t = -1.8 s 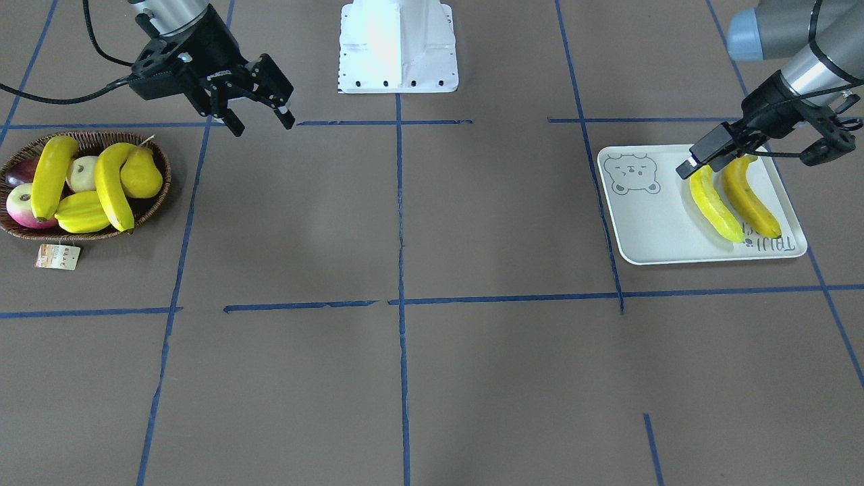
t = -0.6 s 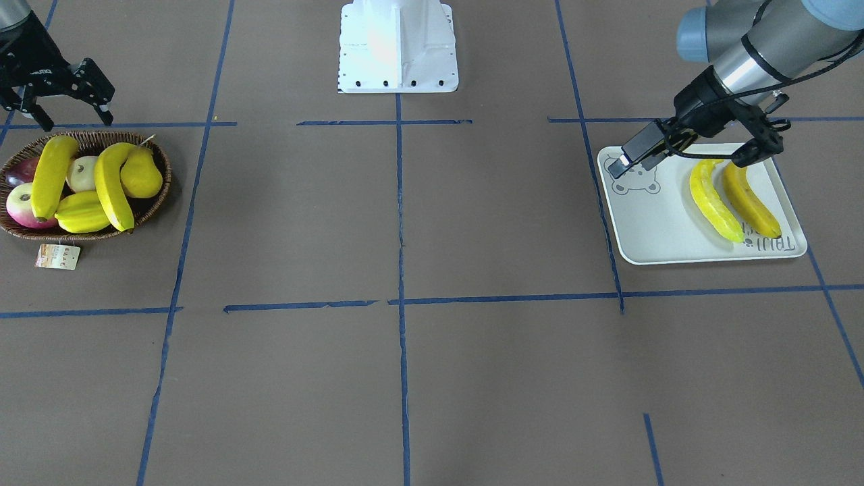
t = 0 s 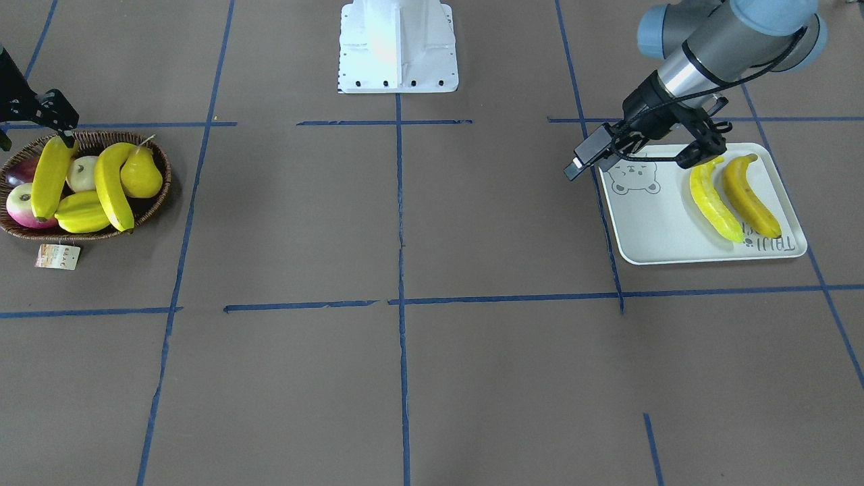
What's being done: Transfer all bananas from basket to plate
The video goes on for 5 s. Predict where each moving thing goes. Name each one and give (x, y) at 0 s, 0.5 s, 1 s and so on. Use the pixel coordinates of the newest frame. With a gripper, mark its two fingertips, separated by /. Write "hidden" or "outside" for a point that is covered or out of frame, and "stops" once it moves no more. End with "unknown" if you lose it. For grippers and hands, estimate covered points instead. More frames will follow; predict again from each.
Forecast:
yellow banana: (51, 175) (51, 175) (47, 171) (32, 156) (17, 142) (38, 132) (177, 136) (317, 139) (377, 127) (406, 109) (416, 102)
robot's left gripper: (599, 169)/(568, 176) (593, 169)/(562, 176) (592, 168)/(561, 175) (593, 169)/(562, 176) (593, 169)/(562, 176) (587, 168)/(556, 175) (571, 168)/(539, 174) (539, 160)/(508, 161) (497, 146)/(466, 142) (445, 123)/(411, 114) (428, 112)/(392, 102)
robot's right gripper: (71, 146)/(13, 149) (79, 148)/(24, 150) (84, 154)/(30, 157) (77, 158)/(51, 160) (38, 143)/(13, 146) (23, 130)/(1, 139) (154, 147)/(134, 159) (343, 127)/(323, 139) (421, 86)/(403, 101) (432, 76)/(414, 92) (433, 73)/(416, 89)

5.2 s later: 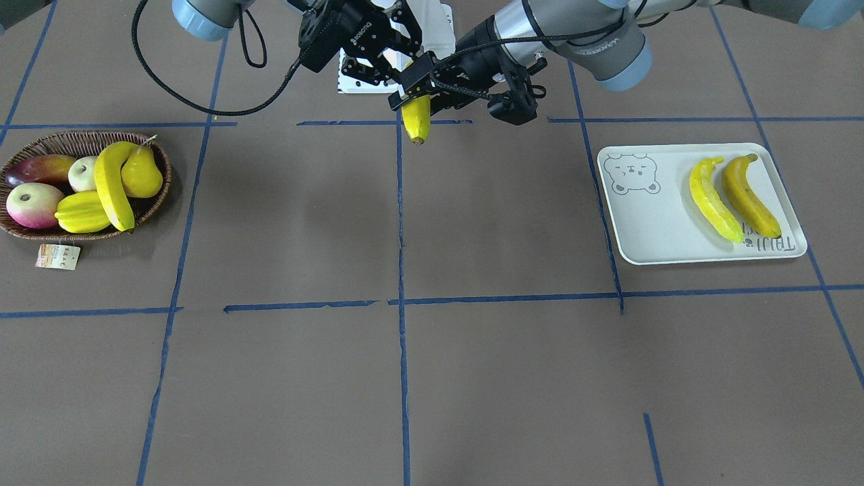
yellow banana: (417, 101) (420, 100) (425, 100) (488, 147) (578, 167) (655, 183) (677, 195) (679, 198) (681, 201) stops
robot's left gripper: (424, 111)/(391, 102) (412, 115)/(397, 109) (414, 118)/(399, 112) (480, 169)/(466, 168) (608, 196)/(595, 200) (658, 202)/(645, 208) (681, 214)/(667, 220) (711, 206)/(676, 218) (699, 191)/(661, 198) (675, 187)/(638, 194) (668, 188)/(631, 195)
robot's right gripper: (434, 71)/(416, 87) (434, 66)/(415, 83) (435, 46)/(397, 82) (408, 49)/(370, 84) (358, 85)/(319, 113) (349, 93)/(311, 119) (350, 92)/(311, 119) (349, 92)/(310, 119) (315, 118)/(274, 138) (210, 132)/(166, 147) (144, 141)/(103, 157)

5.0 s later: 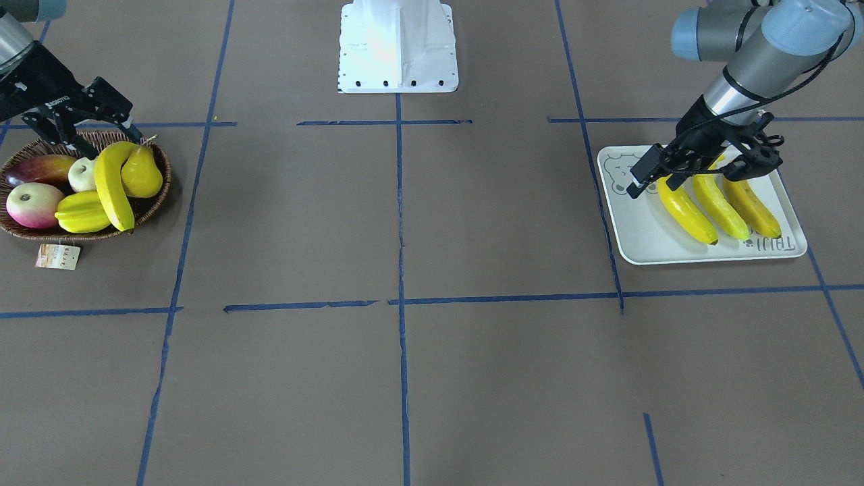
yellow banana: (113, 184) (113, 184) (113, 184) (113, 184) (113, 184) (115, 182) (98, 173) (87, 167) (175, 188) (312, 180) (391, 168)
robot's left gripper: (668, 188)/(631, 195) (663, 189)/(627, 195) (661, 189)/(624, 196) (661, 189)/(625, 196) (661, 189)/(625, 196) (661, 189)/(625, 196) (662, 189)/(626, 196) (659, 189)/(623, 195) (642, 189)/(606, 193) (590, 183)/(556, 180) (505, 154)/(469, 147)
robot's right gripper: (140, 142)/(99, 158) (116, 155)/(75, 165) (116, 159)/(81, 167) (123, 159)/(93, 166) (129, 157)/(101, 164) (125, 160)/(109, 164) (117, 151)/(102, 155) (69, 130)/(57, 137) (194, 163)/(180, 172) (342, 162)/(326, 170) (410, 131)/(393, 139)

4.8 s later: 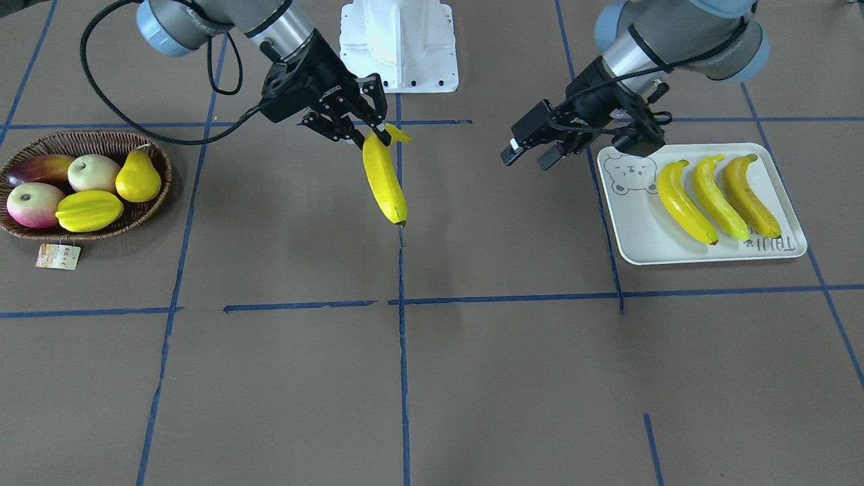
yellow banana: (383, 175) (400, 160) (416, 145) (420, 141) (420, 141) (447, 152) (492, 168) (626, 198) (636, 205) (646, 212) (653, 217)
robot's left gripper: (542, 167)/(507, 162) (485, 149)/(449, 141) (464, 154)/(427, 145) (433, 146)/(396, 136) (416, 148)/(401, 144) (418, 149)/(405, 145) (488, 183)/(475, 181) (621, 211)/(608, 212) (657, 211)/(645, 214) (667, 209)/(643, 217) (702, 206)/(665, 213)
robot's right gripper: (389, 144)/(372, 152) (418, 123)/(400, 132) (424, 112)/(406, 121) (426, 110)/(408, 119) (426, 106)/(408, 116) (434, 89)/(392, 113) (418, 82)/(373, 109) (390, 103)/(345, 127) (381, 111)/(335, 134) (299, 143)/(247, 163) (101, 192)/(28, 208)

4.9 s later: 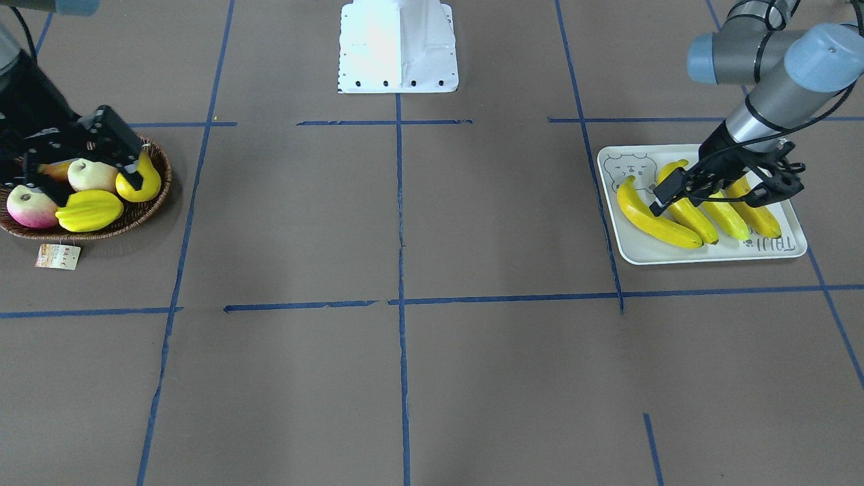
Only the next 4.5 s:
robot's left gripper: (688, 204)/(652, 212) (818, 210)/(770, 213) outside outside outside stops
robot's right gripper: (144, 185)/(76, 201) outside outside outside outside outside outside stops

